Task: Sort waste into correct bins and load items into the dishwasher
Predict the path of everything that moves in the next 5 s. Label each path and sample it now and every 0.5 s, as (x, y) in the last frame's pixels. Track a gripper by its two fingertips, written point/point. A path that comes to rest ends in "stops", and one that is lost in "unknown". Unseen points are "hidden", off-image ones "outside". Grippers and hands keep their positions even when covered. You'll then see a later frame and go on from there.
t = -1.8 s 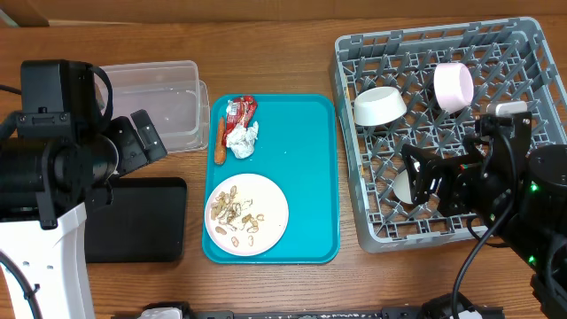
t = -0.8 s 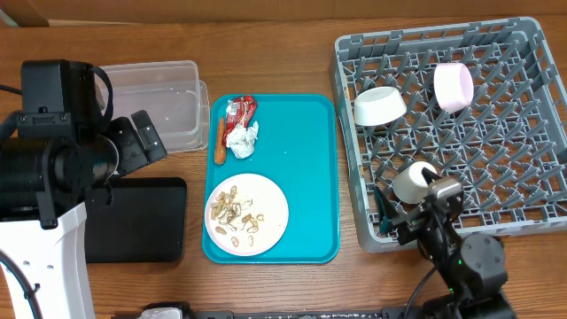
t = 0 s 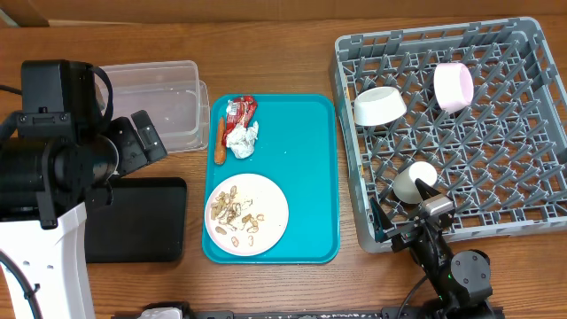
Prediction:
crumpled white napkin: (242, 140) (242, 140) (242, 140) (242, 141) (241, 137) hidden (166, 125) (158, 123) stops
robot's left gripper: (96, 167)/(153, 141) (110, 165)/(164, 136) (207, 136)/(256, 124) (230, 138)/(260, 136) (245, 148)/(245, 148) (202, 105)/(203, 105) (175, 107)/(200, 100) (241, 119)/(259, 120) (245, 141)/(245, 141) (227, 100)/(258, 99) (236, 124)/(254, 125)

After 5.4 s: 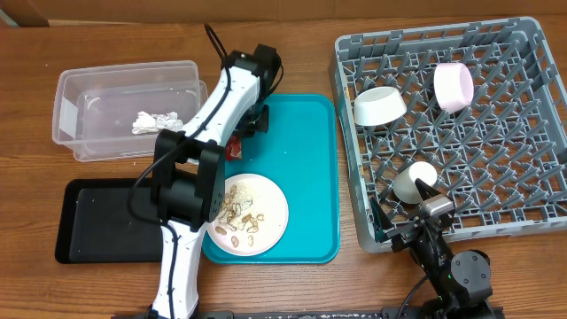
red wrapper: (236, 136) (202, 120) (166, 119) stops
small orange carrot: hidden (220, 142) (220, 142) (220, 142) (220, 142) (220, 139) (221, 134) hidden (152, 222) stops
robot's left gripper: (240, 135)/(240, 135) (200, 90)/(201, 90) (177, 103)/(202, 97) (217, 133)/(241, 134) (211, 157)/(230, 157) (216, 163)/(225, 163) (210, 149)/(220, 149) (181, 178)/(191, 176) (144, 226)/(152, 216) (162, 196)/(187, 177) (259, 187)/(283, 191)

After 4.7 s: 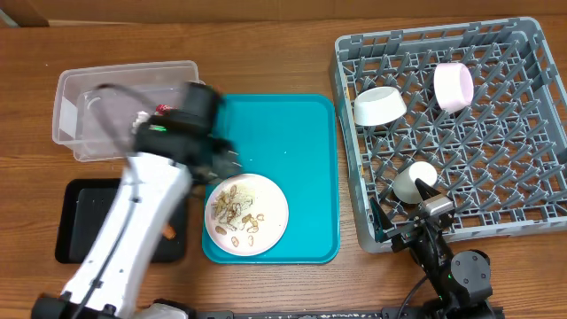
pale pink plate: (246, 214) (246, 214) (246, 214) (246, 209) (250, 178) (246, 177) (241, 178) (213, 177) (179, 189) (154, 205) (149, 203)
peanut shells and rice: (236, 214) (236, 214) (236, 214) (236, 208) (240, 172) (236, 168) (231, 169) (201, 169) (168, 189) (148, 222) (142, 233)
robot's left gripper: (204, 180)/(239, 171) (270, 196)/(291, 202) (279, 197)/(290, 200) (276, 196)/(285, 199) (281, 186)/(284, 187) (279, 191)/(279, 191) (281, 185)/(282, 185) (263, 189)/(264, 189) (217, 170)/(217, 170) (184, 181)/(184, 181) (169, 177)/(170, 177)

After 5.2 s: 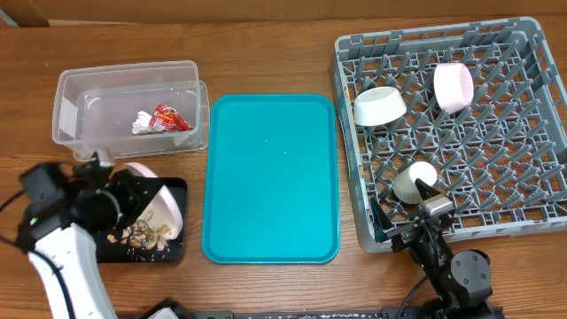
pale pink plate: (151, 200) (148, 200) (127, 197) (143, 181) (206, 108) (322, 52) (353, 82) (357, 76) (361, 70) stops
robot's left gripper: (161, 183)/(161, 183) (147, 191)/(147, 191) (134, 195)/(134, 195) (149, 187)/(149, 187) (213, 120)/(213, 120) (347, 77)/(347, 77) (359, 81)/(359, 81) (349, 101)/(368, 92) (316, 121)/(341, 107) (219, 145)/(261, 137) (163, 195)/(216, 192)

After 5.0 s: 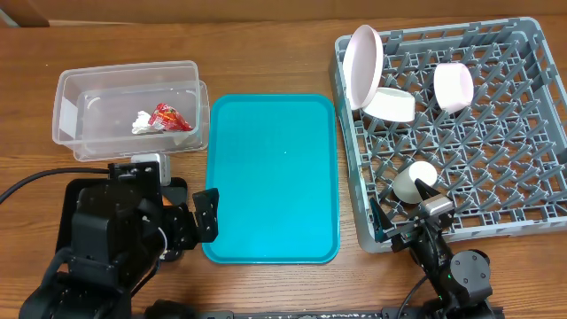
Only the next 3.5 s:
robot's left gripper: (163, 195)/(216, 192) (139, 184)/(196, 178) (138, 188)/(192, 188) (155, 200)/(204, 200) (160, 199)/(207, 199) stops
robot's right gripper: (372, 198)/(415, 181) (372, 198)/(415, 181) (372, 198)/(415, 181) (372, 198)/(415, 181) (372, 198)/(415, 181) (372, 198)/(415, 181) (388, 190)/(434, 179) (394, 188)/(440, 179)

